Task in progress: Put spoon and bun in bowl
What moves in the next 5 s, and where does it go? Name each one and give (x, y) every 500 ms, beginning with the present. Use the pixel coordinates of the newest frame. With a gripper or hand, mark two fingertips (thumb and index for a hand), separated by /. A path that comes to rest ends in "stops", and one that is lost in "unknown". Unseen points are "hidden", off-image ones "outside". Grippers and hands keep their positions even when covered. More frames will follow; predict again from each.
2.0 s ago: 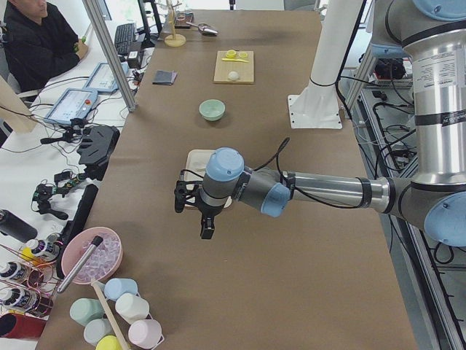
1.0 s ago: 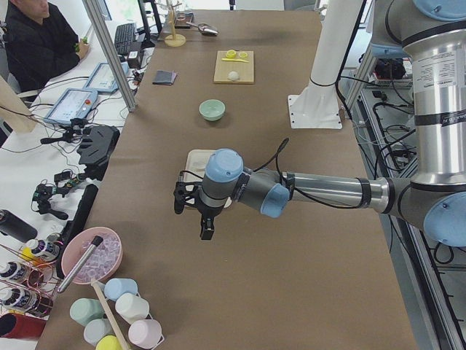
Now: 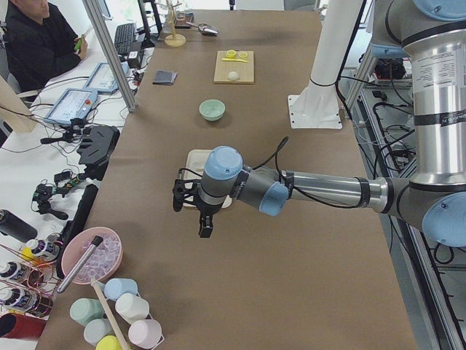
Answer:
person's hand: (79, 39)/(84, 36) (79, 39)/(84, 37) (78, 38)/(83, 39) (76, 37)/(81, 39) (75, 38)/(81, 39) (77, 38)/(83, 40) (79, 40)/(85, 42) (81, 42)/(87, 43) stops
robot's left gripper: (202, 233)/(202, 208) (201, 231)/(202, 205) (189, 215)/(193, 191) (179, 186)/(187, 164) (185, 169)/(192, 150) (195, 163)/(198, 146) (204, 162)/(206, 147) (206, 167)/(208, 152) (208, 170)/(210, 155) (210, 169)/(211, 160) (211, 170)/(212, 162)
robot's right gripper: (233, 10)/(235, 5) (233, 10)/(235, 5) (229, 9)/(229, 4) (224, 12)/(223, 8) (222, 21)/(221, 17) (223, 30)/(222, 26) (223, 34)/(221, 30) (223, 38)/(221, 34) (222, 41)/(221, 37) stops

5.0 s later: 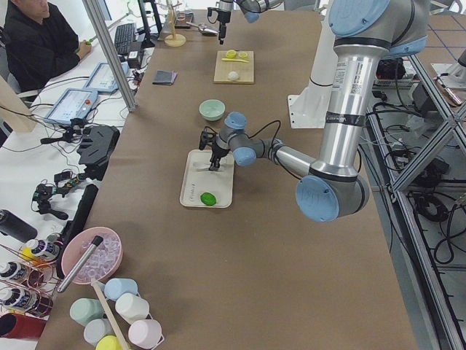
white spoon: (209, 169) (208, 156) (207, 143) (207, 132) (206, 131) (206, 129) (206, 128) (208, 122) (213, 112) (216, 107) (217, 109)
robot's left gripper: (211, 170)/(212, 162) (212, 165)/(212, 162) (214, 147)/(214, 144) (211, 134)/(212, 131) (211, 132)/(211, 129) (211, 132)/(211, 130) (211, 132)/(211, 129) (210, 123)/(211, 120) (216, 111)/(216, 108) (220, 107)/(219, 104) (219, 107)/(219, 103)
robot's right gripper: (222, 44)/(221, 40) (222, 45)/(221, 41) (222, 50)/(221, 45) (229, 65)/(227, 59) (234, 75)/(232, 68) (235, 78)/(233, 72) (232, 75)/(231, 73) (228, 69)/(227, 68) stops

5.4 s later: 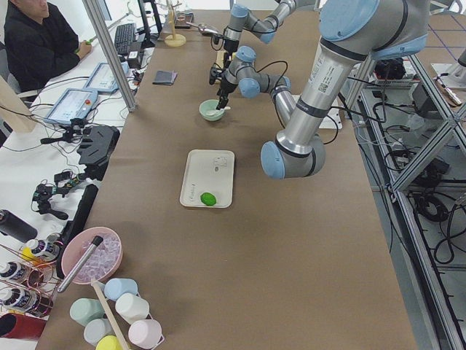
robot's left gripper: (217, 110)/(218, 98) (202, 133)/(207, 121) (197, 143)/(203, 131) (198, 149)/(204, 137) (198, 151)/(204, 138) (189, 162)/(197, 148) (166, 199)/(176, 181) (179, 250)/(183, 225) (193, 242)/(193, 214) (197, 233)/(195, 206) (198, 238)/(195, 211)
robot's right gripper: (224, 74)/(224, 73) (220, 87)/(219, 86) (213, 96)/(213, 95) (213, 98)/(212, 94) (211, 93)/(208, 85) (203, 66)/(200, 58) (209, 31)/(205, 24) (219, 13)/(218, 8) (225, 6)/(227, 0) (232, 5)/outside (233, 5)/outside

